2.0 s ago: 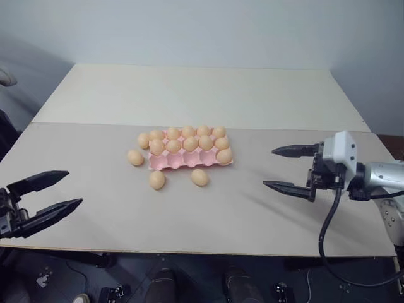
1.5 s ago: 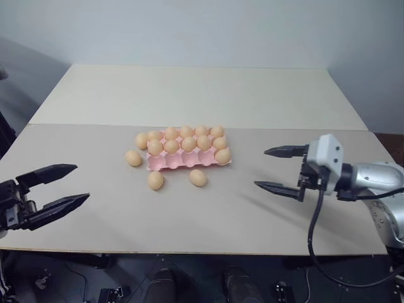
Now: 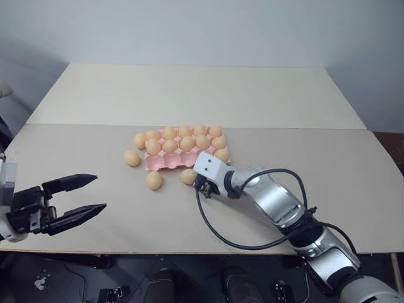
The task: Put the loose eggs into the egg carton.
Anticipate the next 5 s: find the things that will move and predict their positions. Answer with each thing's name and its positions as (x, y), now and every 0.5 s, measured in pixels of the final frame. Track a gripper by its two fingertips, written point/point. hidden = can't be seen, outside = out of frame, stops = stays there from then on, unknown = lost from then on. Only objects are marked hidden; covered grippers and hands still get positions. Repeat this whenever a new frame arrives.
brown egg: (189, 177) (191, 177) (192, 178) (194, 179) (201, 151) (202, 155) (202, 155) (203, 155) (204, 155) stops
brown egg: (154, 181) (150, 181) (151, 181) (151, 181) (150, 181) (151, 181) (152, 180) (153, 180) (151, 180) (147, 180) (141, 181)
left gripper: (98, 177)/(107, 205) (96, 175)/(105, 204) (92, 177)/(103, 205) (90, 178)/(100, 206) (86, 163)/(98, 191) (86, 165)/(98, 193) (86, 172)/(98, 199) (85, 179)/(97, 205) (106, 179)/(121, 196) (127, 178)/(141, 189) (139, 176)/(153, 184)
right gripper: (201, 173)/(193, 186) (201, 170)/(191, 187) (196, 171)/(187, 186) (194, 172)/(185, 184) (202, 144)/(191, 156) (202, 141)/(189, 158) (226, 150)/(215, 172) (249, 158)/(242, 186) (256, 156)/(250, 187) (263, 155)/(257, 187) (269, 153)/(262, 187)

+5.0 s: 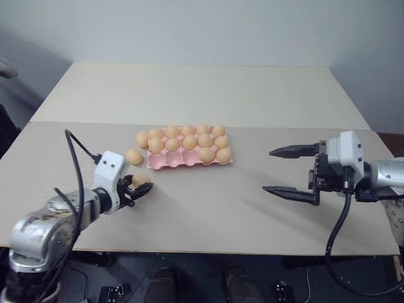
brown egg: (141, 181) (175, 145) (188, 152) (192, 157) (191, 157) (192, 157) stops
brown egg: (134, 157) hidden hidden hidden (136, 157) (137, 157) (138, 157) (141, 155) (136, 158) (119, 159) (150, 148)
left gripper: (139, 176)/(153, 184) (173, 138)/(187, 150) (184, 143)/(198, 157) (168, 140)/(186, 159) (108, 151)/(128, 175) (112, 147)/(132, 164) (116, 144)/(137, 154) (133, 145)/(151, 149) (138, 151)/(150, 154) (124, 146)/(135, 150) (165, 138)/(172, 148)
right gripper: (269, 153)/(262, 187) (270, 150)/(261, 184) (271, 152)/(260, 186) (271, 151)/(261, 186) (267, 151)/(259, 185) (265, 151)/(257, 185) (263, 151)/(256, 185) (263, 151)/(255, 185) (264, 150)/(256, 184) (263, 147)/(253, 181) (265, 149)/(255, 184)

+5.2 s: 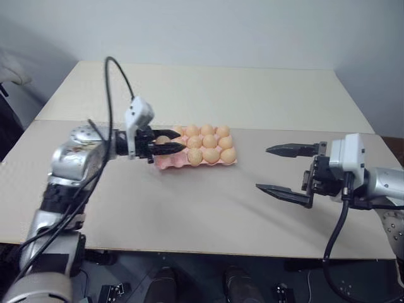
brown egg: (163, 143) (173, 153) (178, 158) stops
brown egg: hidden hidden hidden (147, 139) (149, 139) (149, 139) (148, 139) (144, 138) (133, 137) (129, 137) (136, 137)
left gripper: (181, 134)/(186, 146) (185, 138)/(192, 151) (160, 135)/(174, 155) (97, 159)/(119, 178) (94, 149)/(119, 161) (117, 133)/(139, 139) (132, 131)/(150, 135) (136, 132)/(151, 136) (130, 135)/(142, 144) (127, 135)/(138, 146) (126, 128)/(141, 138)

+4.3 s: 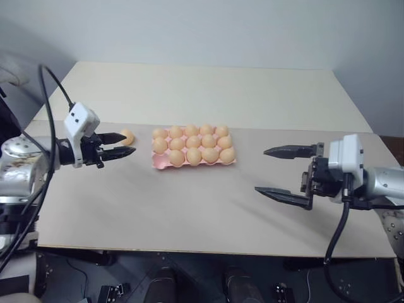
brown egg: (126, 137) (133, 137) (140, 137) (148, 138) (146, 138) (150, 135) (143, 144) (138, 147) (135, 148) (138, 151) (142, 156)
left gripper: (127, 137)/(136, 149) (126, 131)/(140, 141) (125, 125)/(143, 133) (128, 123)/(146, 131) (129, 126)/(143, 131) (123, 123)/(143, 131) (133, 126)/(153, 133) (136, 135)/(151, 140) (126, 129)/(140, 133) (112, 125)/(131, 133) (119, 131)/(136, 144)

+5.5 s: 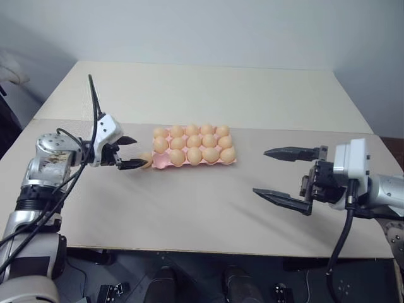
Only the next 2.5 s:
brown egg: (145, 160) (141, 156) (137, 150) (161, 149) (160, 159) (163, 158)
left gripper: (137, 141)/(148, 162) (143, 148)/(151, 161) (140, 142)/(147, 154) (166, 140)/(170, 154) (155, 130)/(163, 153) (102, 153)/(116, 181)
right gripper: (263, 153)/(252, 189) (265, 152)/(253, 187) (265, 149)/(253, 184) (267, 148)/(256, 184) (268, 148)/(256, 184) (265, 146)/(257, 180)

